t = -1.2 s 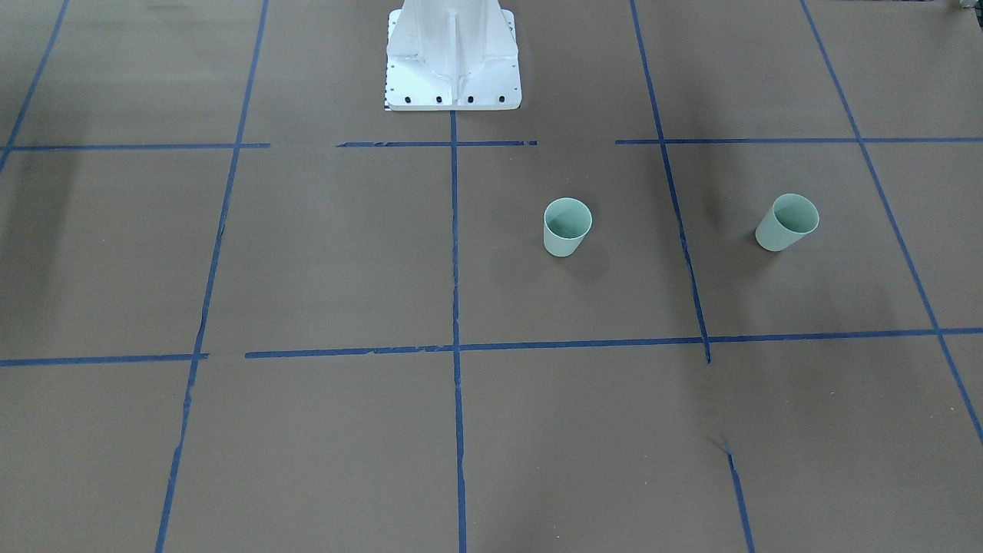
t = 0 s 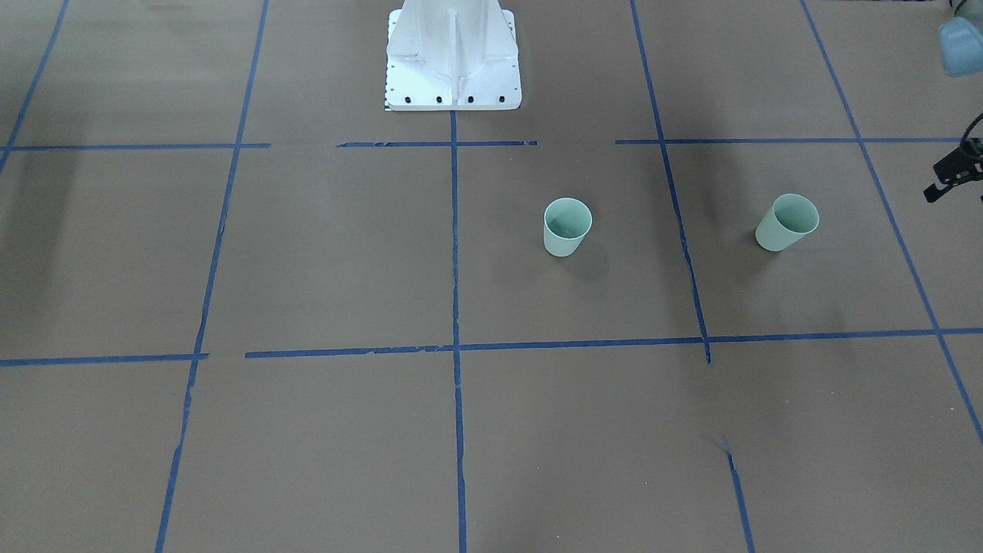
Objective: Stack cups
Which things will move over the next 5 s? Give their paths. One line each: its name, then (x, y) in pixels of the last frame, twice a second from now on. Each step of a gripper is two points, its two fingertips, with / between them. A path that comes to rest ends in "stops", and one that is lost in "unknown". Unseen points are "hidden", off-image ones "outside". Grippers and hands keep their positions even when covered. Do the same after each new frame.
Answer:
mint green cup: (786, 223) (786, 223) (786, 223) (784, 223) (781, 223) (760, 233) (691, 233) (616, 218) (585, 205) (578, 203) (575, 209)
robot's left gripper: (981, 205)/(928, 200) (886, 218)/(839, 218) (850, 222)/(805, 223) (824, 225)/(806, 226) (809, 222)/(808, 222) (788, 225)/(787, 225) (717, 231)/(716, 231) (630, 206)/(629, 207) (605, 194)/(603, 194) (601, 192)/(598, 193) (620, 183)/(580, 198)

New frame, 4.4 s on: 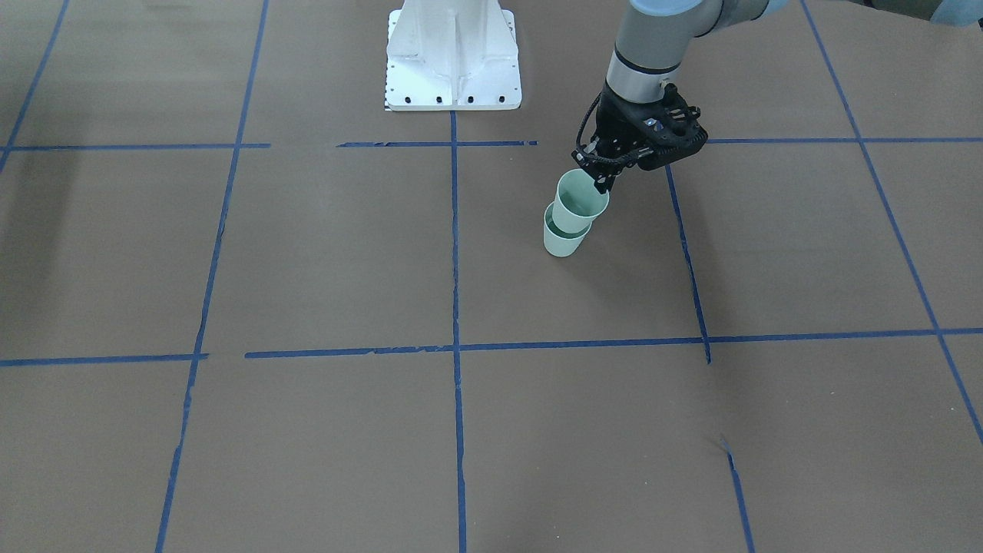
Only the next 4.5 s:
robot's left gripper: (600, 191)/(599, 192) (613, 187)/(586, 198) (639, 183)/(588, 196) (777, 201)/(719, 203) outside/(929, 184) outside outside stops

